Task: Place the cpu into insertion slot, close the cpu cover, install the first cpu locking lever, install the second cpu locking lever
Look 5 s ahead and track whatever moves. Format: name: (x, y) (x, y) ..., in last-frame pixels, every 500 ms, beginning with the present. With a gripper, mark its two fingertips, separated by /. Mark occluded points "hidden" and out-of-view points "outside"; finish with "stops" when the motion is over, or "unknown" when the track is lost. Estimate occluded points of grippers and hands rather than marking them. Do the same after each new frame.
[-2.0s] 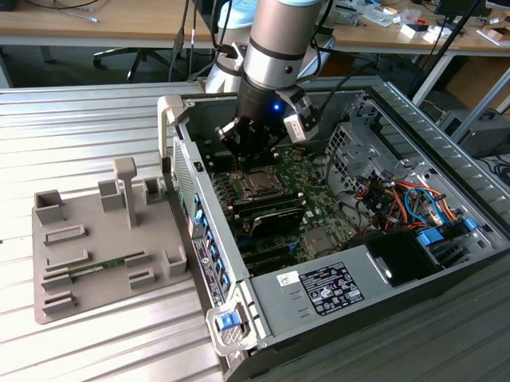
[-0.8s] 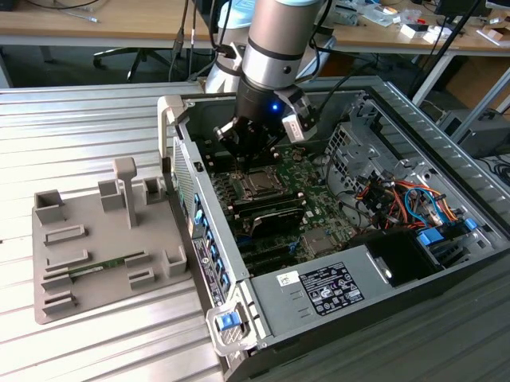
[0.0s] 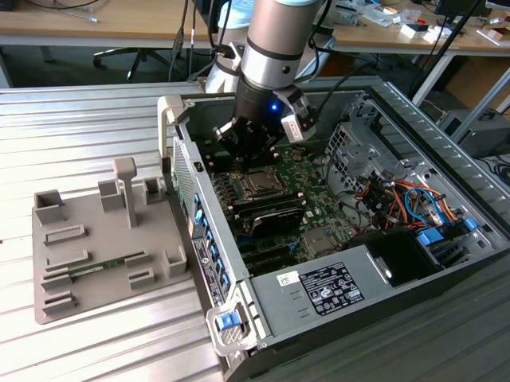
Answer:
gripper: (243, 168)/(243, 168) (243, 168)/(243, 168) (241, 168)/(241, 168) (240, 169)/(240, 169) (240, 169)/(240, 169) (239, 168)/(239, 168) (239, 165)/(239, 165) (236, 163)/(236, 163) (234, 160)/(234, 160) (230, 158)/(230, 158) (228, 155)/(228, 155)

